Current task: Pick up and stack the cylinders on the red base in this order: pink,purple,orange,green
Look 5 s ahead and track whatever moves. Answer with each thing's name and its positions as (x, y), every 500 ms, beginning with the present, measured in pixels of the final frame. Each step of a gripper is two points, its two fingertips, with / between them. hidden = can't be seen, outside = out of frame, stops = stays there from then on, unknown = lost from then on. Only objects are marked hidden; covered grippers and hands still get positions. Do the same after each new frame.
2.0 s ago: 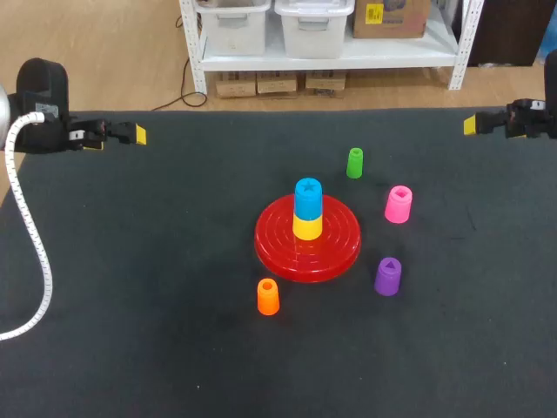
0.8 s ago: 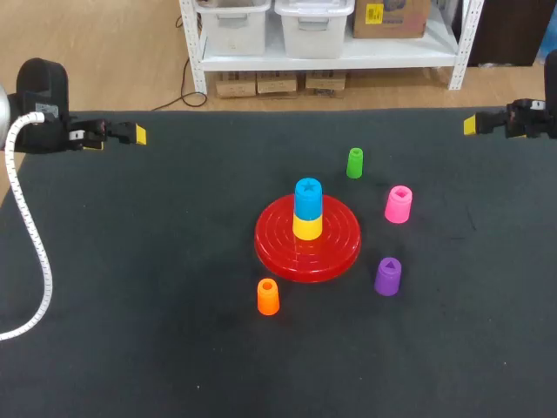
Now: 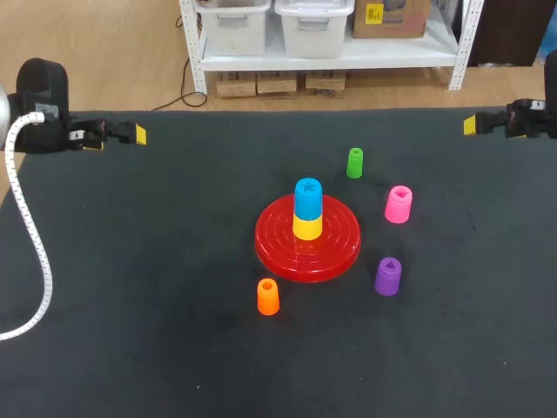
robot's left gripper: (102, 144)/(142, 139) (129, 156)/(163, 173) (127, 155)/(140, 193) (137, 157)/(143, 194) (137, 149)/(146, 180) (137, 156)/(148, 187) stops
robot's right gripper: (467, 129)/(506, 132) (467, 129)/(506, 132) (467, 129)/(506, 132) (467, 129)/(506, 132) (467, 129)/(506, 132) (467, 129)/(506, 132) (467, 129)/(506, 132) (467, 129)/(506, 132) (450, 142)/(489, 140) (401, 182)/(440, 165) (391, 205)/(430, 182)

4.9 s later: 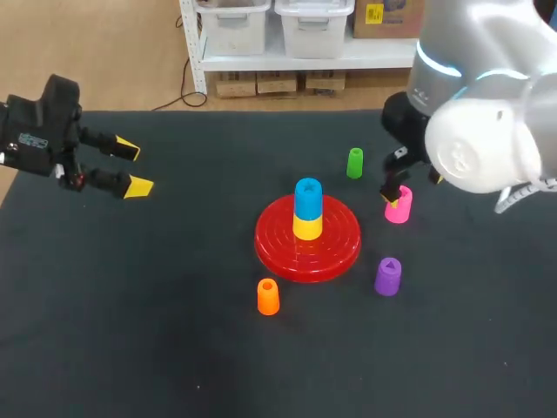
pink cylinder: (399, 205) (397, 205) (396, 206) (397, 205) (397, 205) (383, 164) (339, 147) (318, 156) (306, 162) (313, 168) (305, 169)
robot's right gripper: (395, 203)/(434, 180) (388, 207)/(424, 188) (396, 203)/(410, 195) (389, 205)/(419, 189) (390, 204)/(414, 191) (388, 166)/(403, 157) (336, 143)/(347, 130) (306, 157)/(314, 143) (310, 155)/(317, 141) (320, 165)/(328, 151) (306, 164)/(313, 149)

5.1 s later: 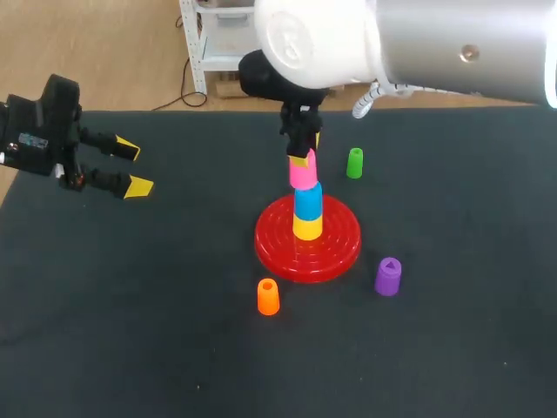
robot's right gripper: (303, 164)/(310, 149) (306, 168)/(313, 153) (310, 172)/(317, 157) (309, 177)/(317, 161) (307, 176)/(316, 162) (302, 175)/(314, 155) (309, 155)/(328, 116) (359, 231)/(367, 186) (382, 273)/(395, 227) (388, 286)/(403, 243) (382, 279)/(396, 244)

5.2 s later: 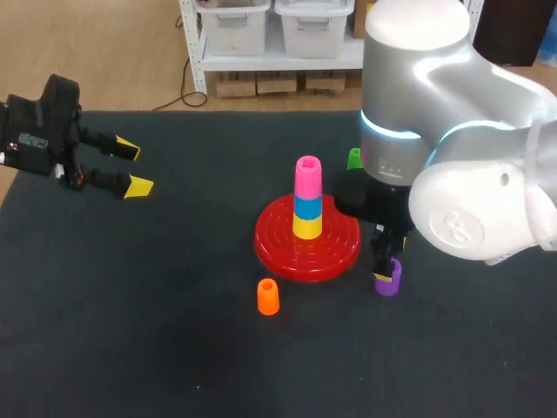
purple cylinder: (388, 277) (393, 269) (372, 163) (320, 133) (310, 139) (310, 147) (310, 153) (309, 156) (309, 155) hidden hidden
robot's right gripper: (385, 276)/(396, 248) (391, 268)/(397, 253) (381, 164)/(392, 149) (306, 121)/(314, 105) (307, 135)/(315, 121) (306, 150)/(315, 135) (304, 150)/(313, 136) (306, 155)/(315, 141) (301, 151)/(313, 133) (282, 169)/(293, 124) (288, 266)/(271, 220)

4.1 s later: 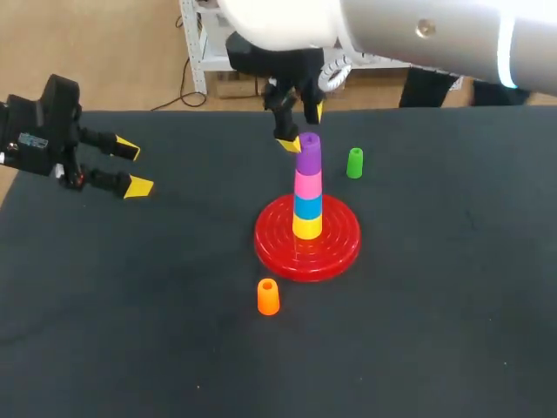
orange cylinder: (268, 297) (268, 297) (268, 297) (268, 297) (268, 297) (268, 297) (269, 299) (270, 301) (268, 234) (272, 158) (294, 122)
robot's right gripper: (298, 149)/(314, 125) (283, 190)/(288, 144) (289, 269)/(272, 221) (290, 272)/(273, 221) (291, 292)/(273, 243) (282, 308)/(263, 261) (276, 312)/(260, 267) (269, 297)/(265, 284) (272, 270)/(268, 257) (265, 153)/(266, 139) (306, 105)/(310, 92)

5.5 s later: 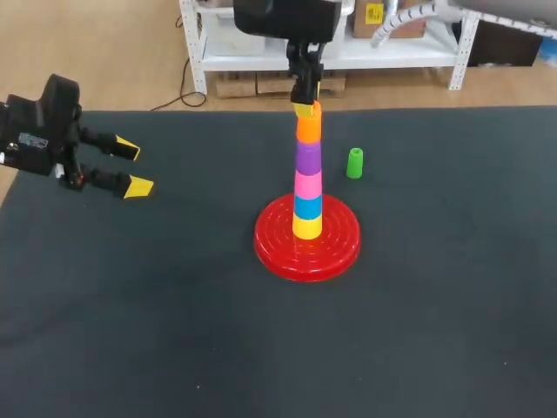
green cylinder: (355, 163) (355, 163) (355, 163) (355, 163) (355, 163) (355, 163) (355, 163) (355, 163) (355, 163) (355, 163) (355, 149)
robot's right gripper: (306, 113)/(310, 101) (304, 115)/(308, 105) (307, 124)/(312, 114) (304, 95)/(316, 70) (351, 123)/(383, 97) (347, 153)/(374, 125) (349, 152)/(375, 124) (357, 162)/(388, 140) (343, 161)/(374, 140) (350, 157)/(365, 148) (351, 154)/(360, 148)

